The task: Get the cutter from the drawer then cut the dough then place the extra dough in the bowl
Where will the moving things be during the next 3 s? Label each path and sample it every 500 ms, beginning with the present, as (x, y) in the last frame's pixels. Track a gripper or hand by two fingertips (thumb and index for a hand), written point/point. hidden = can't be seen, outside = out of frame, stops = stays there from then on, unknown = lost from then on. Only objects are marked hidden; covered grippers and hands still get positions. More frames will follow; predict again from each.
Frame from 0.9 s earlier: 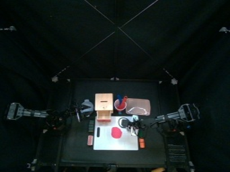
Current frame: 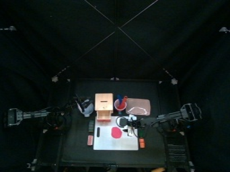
left gripper: (81, 113)/(83, 112) (84, 104)/(87, 103) (91, 99)/(94, 97) (95, 96)/(98, 95) (98, 95)/(101, 95) (99, 96)/(102, 96) (100, 97)/(103, 97)
right gripper: (130, 115)/(133, 115) (121, 114)/(123, 114) (115, 116)/(117, 116) (112, 117)/(114, 117) (110, 117)/(112, 117) (109, 116)/(111, 116) (109, 115)/(111, 115)
hand on the left: outside outside (72, 171)/(73, 165) (74, 169)/(78, 161) (76, 168)/(81, 158) (78, 168)/(84, 159) (80, 169)/(86, 160)

